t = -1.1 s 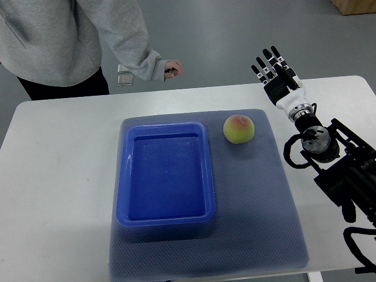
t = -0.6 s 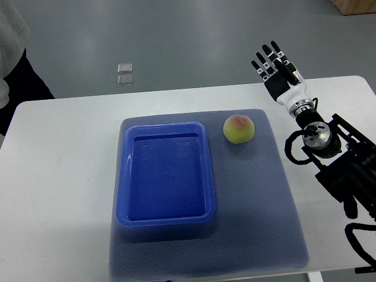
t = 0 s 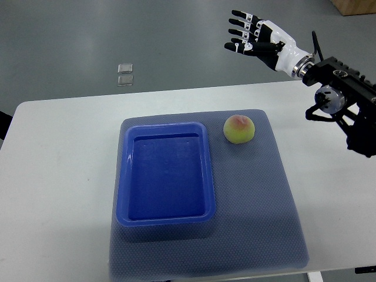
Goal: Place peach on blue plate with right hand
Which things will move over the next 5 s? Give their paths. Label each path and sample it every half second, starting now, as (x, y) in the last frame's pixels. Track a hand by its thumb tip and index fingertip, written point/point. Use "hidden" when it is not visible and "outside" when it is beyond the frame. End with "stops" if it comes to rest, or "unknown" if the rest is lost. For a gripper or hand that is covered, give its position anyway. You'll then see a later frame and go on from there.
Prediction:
yellow-red peach: (239, 129) (239, 129) (239, 129) (239, 127) (243, 117) (238, 110) (199, 118) (159, 126) (161, 151) (164, 167) (162, 181)
black and white robot hand: (226, 46)/(233, 12) (240, 86)/(212, 56) (250, 119)/(223, 96) (246, 136)/(220, 115) (246, 128)/(225, 109) (239, 123)/(221, 106) (201, 133)/(180, 115) (163, 142)/(138, 125) (164, 166)/(142, 149) (169, 177)/(144, 158) (172, 176)/(139, 151)

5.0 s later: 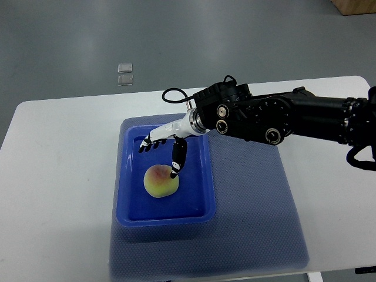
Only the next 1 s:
black and white robot hand: (173, 177)/(140, 152) (121, 127)/(88, 87) (242, 27)/(238, 2)

